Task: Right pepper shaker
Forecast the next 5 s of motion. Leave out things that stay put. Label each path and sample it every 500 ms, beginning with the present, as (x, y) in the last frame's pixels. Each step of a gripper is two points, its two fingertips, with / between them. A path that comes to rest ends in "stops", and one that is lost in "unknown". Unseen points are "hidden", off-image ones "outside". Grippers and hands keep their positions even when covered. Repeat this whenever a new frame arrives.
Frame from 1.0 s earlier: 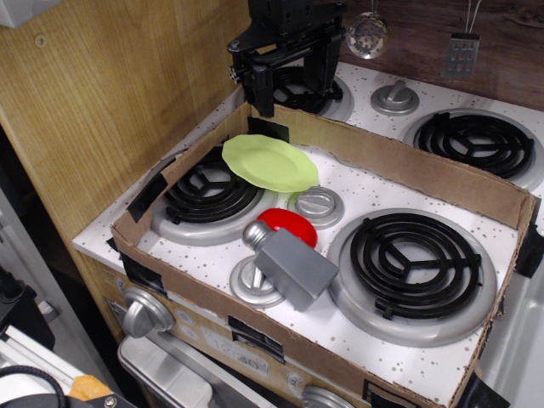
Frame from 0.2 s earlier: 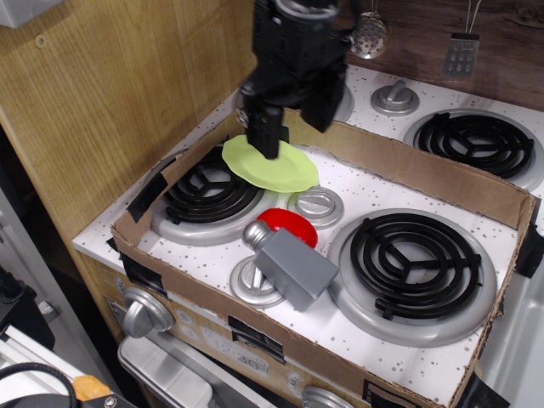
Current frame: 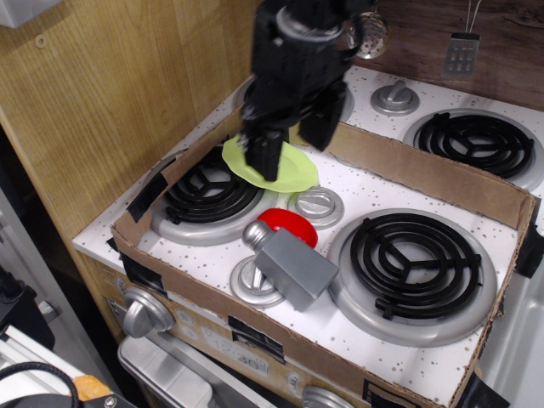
grey pepper shaker with silver cap: (291, 265) (291, 265) (291, 265) (291, 265) (291, 265) (291, 265) (287, 263) (324, 225) (374, 208) (415, 206) (437, 204)
black robot gripper: (269, 178)/(317, 149) (262, 222)/(305, 185) (276, 252)/(317, 209) (276, 262)/(314, 220) (270, 272)/(307, 229) (269, 274)/(302, 235) (265, 273)/(297, 237) (303, 231)/(336, 207) (354, 217)/(380, 189) (396, 206)/(427, 176) (417, 197)/(452, 168)

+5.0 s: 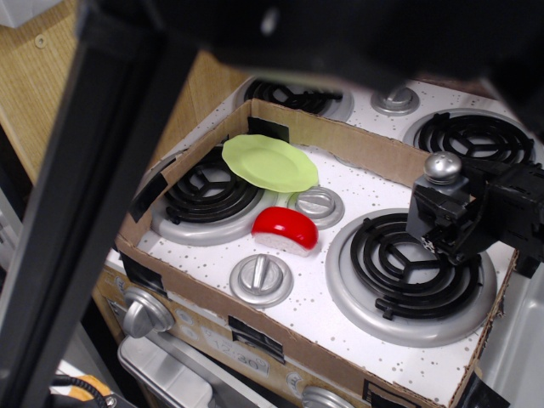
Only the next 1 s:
grey pepper shaker with silver cap: (437, 204) (429, 216) (428, 217)
black robot gripper: (417, 197)/(452, 168) (393, 208)/(443, 172) (397, 209)/(450, 172)

